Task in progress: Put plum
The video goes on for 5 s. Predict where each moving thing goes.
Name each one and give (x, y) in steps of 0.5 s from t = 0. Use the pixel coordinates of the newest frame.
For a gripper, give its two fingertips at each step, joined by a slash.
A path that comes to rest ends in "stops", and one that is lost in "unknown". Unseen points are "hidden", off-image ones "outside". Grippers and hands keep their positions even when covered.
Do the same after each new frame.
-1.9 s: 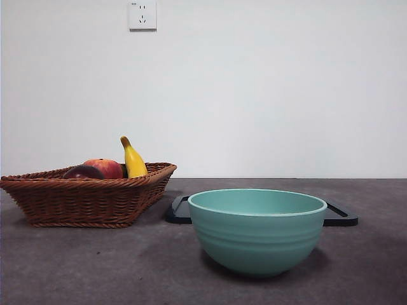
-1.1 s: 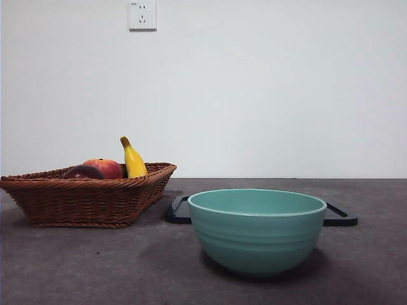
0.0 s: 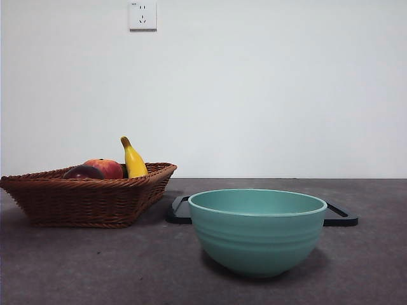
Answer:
dark red plum: (83, 184) (83, 184) (83, 184) (83, 184) (83, 184) (82, 183) (100, 142) (178, 66) (248, 152) (253, 216) (256, 219)
left gripper: outside outside (18, 77)/(64, 50) (52, 133)/(98, 120) (60, 173)/(105, 168) (66, 192)/(99, 189) (87, 146)/(116, 151) (164, 81)/(197, 57) (234, 163)/(272, 150) (237, 220)/(275, 226) (225, 193)/(269, 195)

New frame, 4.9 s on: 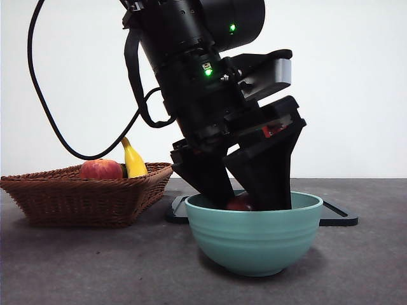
dark red plum: (256, 219) (256, 219) (257, 219) (257, 219) (257, 219) (257, 219) (257, 219) (247, 198) (248, 167) (255, 163) (251, 186)
teal bowl: (254, 232) (255, 232) (256, 233) (256, 233) (256, 233) (256, 233) (256, 233) (246, 210) (245, 176) (253, 170) (250, 193)
left gripper: (239, 221)/(284, 229) (189, 121)/(231, 109) (135, 38)/(173, 12) (79, 32)/(107, 0) (68, 46)/(89, 0) stops
right gripper: outside outside outside outside outside (303, 141)/(344, 163) (282, 206)/(308, 211) (275, 193)/(288, 196) (275, 163)/(282, 165) (281, 160)/(287, 161) (273, 163)/(286, 166)

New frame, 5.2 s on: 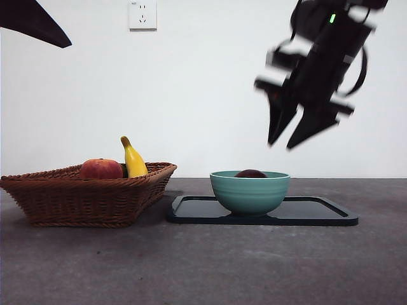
left gripper: (70, 46)/(90, 0) (71, 46)/(91, 0) (71, 46)/(91, 0) (72, 45)/(92, 0) (99, 40)/(123, 4) (180, 74)/(214, 47) (218, 134)/(251, 125) (235, 180)/(263, 177) (243, 189)/(268, 187) (244, 189)/(265, 187) (246, 188)/(264, 186)
right gripper: (270, 144)/(289, 148) (323, 27)/(344, 37) outside outside outside outside outside outside outside outside outside

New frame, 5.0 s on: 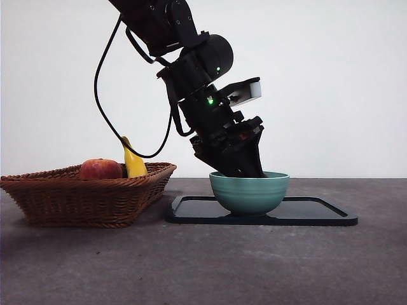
dark red plum: (251, 186) (251, 123) (173, 5) (125, 12) (94, 115) (79, 181) (81, 185) stops
left gripper: (246, 188)/(264, 186) (241, 120)/(261, 113) outside (111, 14)/(135, 0) (82, 113)/(106, 104) (71, 181)/(94, 179) (65, 187)/(101, 185) (65, 88)/(97, 70) (29, 14)/(53, 0) (9, 9)/(32, 0) (9, 9)/(32, 0)
right gripper: outside outside outside outside outside outside outside outside (385, 0)/(405, 11) (373, 2)/(395, 15) (316, 31)/(342, 50)

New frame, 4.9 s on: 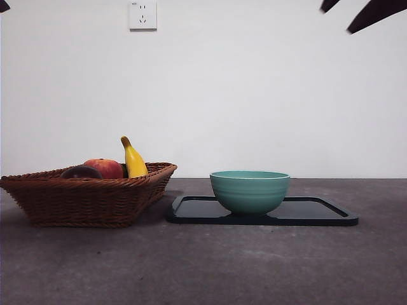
teal bowl: (250, 193) (250, 193) (250, 193) (251, 193) (271, 78) (269, 108) (260, 216) (261, 232) (256, 235) stops
right gripper: (322, 11)/(349, 32) (289, 110)/(312, 120) (273, 171)/(296, 176) (280, 182)/(286, 183) (303, 67)/(310, 70) (304, 89)/(311, 91) (293, 194)/(301, 196) (294, 210)/(303, 211) (286, 199)/(306, 204) (300, 62)/(322, 72) (366, 0)/(383, 4)

